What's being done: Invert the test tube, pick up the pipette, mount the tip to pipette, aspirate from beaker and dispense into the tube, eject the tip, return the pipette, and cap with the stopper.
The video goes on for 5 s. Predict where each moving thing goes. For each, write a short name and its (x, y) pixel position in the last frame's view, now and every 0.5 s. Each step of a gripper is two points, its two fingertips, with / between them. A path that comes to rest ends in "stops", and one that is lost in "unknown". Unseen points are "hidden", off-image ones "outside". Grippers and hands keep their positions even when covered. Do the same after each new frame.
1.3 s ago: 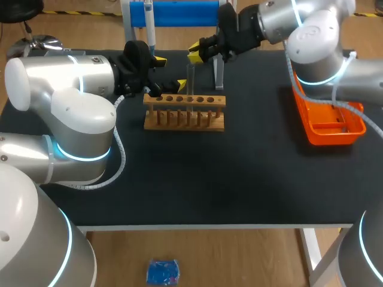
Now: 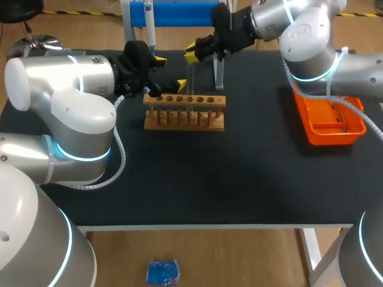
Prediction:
small white stopper: (189, 56) (187, 57) (188, 58) (189, 59) (190, 62) stops
robot's right gripper: (184, 58)/(184, 54) (182, 60)/(183, 56) (183, 61)/(183, 57) (185, 61)/(185, 57) (185, 65)/(185, 61) (185, 68)/(186, 64) (184, 74)/(186, 65) (186, 67)/(188, 47) (190, 62)/(190, 50) (190, 56)/(190, 55) (185, 57)/(185, 57)

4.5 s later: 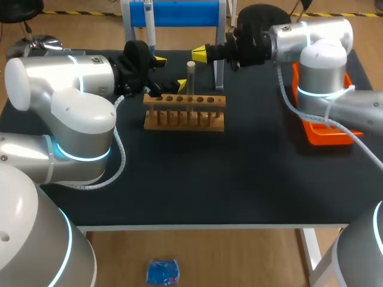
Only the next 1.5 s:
robot's right gripper: (190, 56)/(190, 55) (185, 57)/(185, 57) (184, 60)/(184, 60) (183, 62)/(183, 62)

